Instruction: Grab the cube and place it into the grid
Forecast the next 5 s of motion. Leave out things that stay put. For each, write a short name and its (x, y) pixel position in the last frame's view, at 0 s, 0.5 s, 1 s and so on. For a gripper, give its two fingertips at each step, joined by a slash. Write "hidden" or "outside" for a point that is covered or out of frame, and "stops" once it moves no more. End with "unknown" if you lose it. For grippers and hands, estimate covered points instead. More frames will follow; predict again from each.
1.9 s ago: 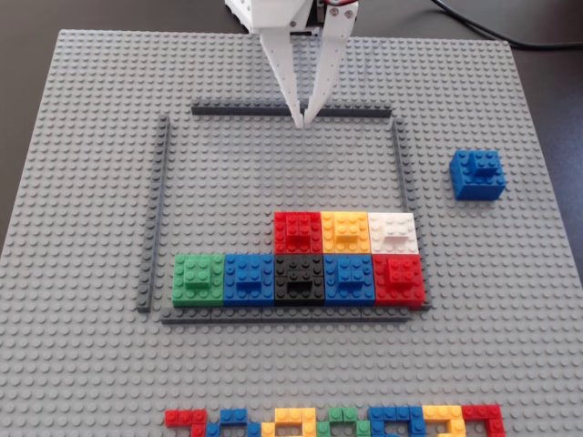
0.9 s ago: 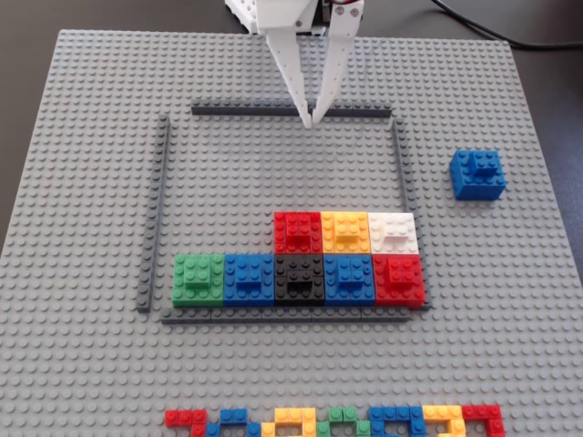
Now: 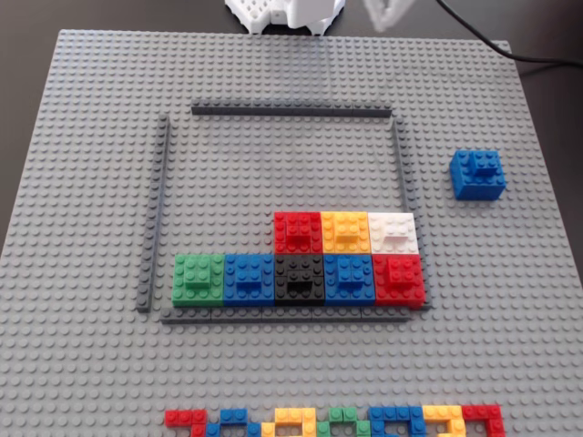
blue toy brick cube: (477, 175) (477, 175) (477, 175) (477, 175) (477, 175) (476, 176) (475, 175) (472, 175) (460, 136) (416, 86) (348, 70)
white robot gripper: (378, 30)/(383, 28) (431, 71)/(438, 68) (480, 110)/(493, 107) (478, 140)/(548, 139) (474, 151)/(540, 150) (471, 162)/(531, 160) (467, 168)/(518, 166) (465, 166)/(498, 163) (453, 126)/(484, 123) (404, 72)/(438, 68) (334, 55)/(367, 54)

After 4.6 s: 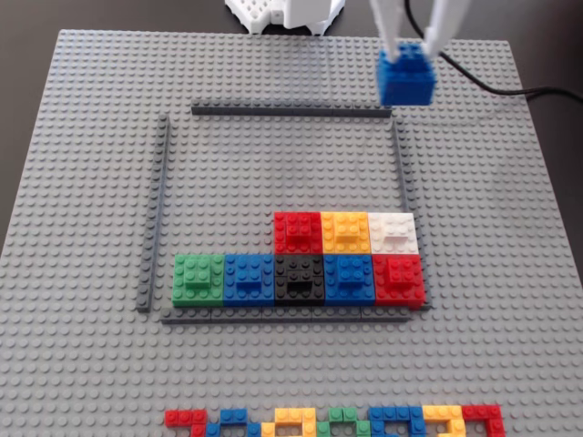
blue toy brick cube: (405, 76) (333, 69) (269, 94) (241, 158) (238, 208) (249, 229) (250, 233) (245, 234) stops
white robot gripper: (393, 61)/(427, 56) (319, 54)/(352, 54) (254, 77)/(288, 80) (226, 143)/(260, 145) (225, 194)/(256, 195) (235, 217)/(266, 217) (237, 223)/(268, 222) (230, 223)/(262, 223) stops

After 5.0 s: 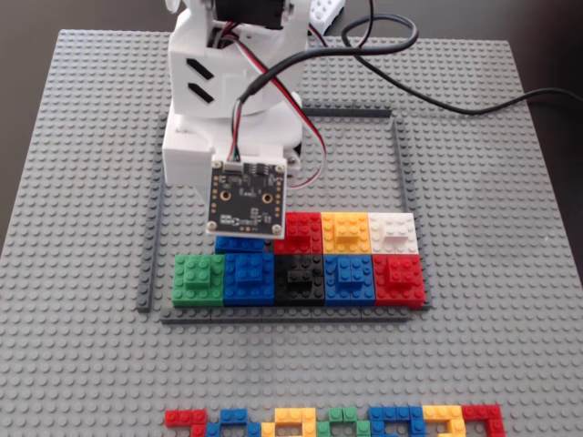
white robot gripper: (227, 222)/(258, 223) (234, 221)/(265, 222) (237, 221)/(268, 222) (234, 221)/(271, 225) (231, 221)/(274, 227) (228, 220)/(277, 229) (247, 186)/(289, 192) (267, 144)/(300, 147) (288, 91)/(307, 91) (302, 63)/(310, 60) (292, 121)/(299, 118)

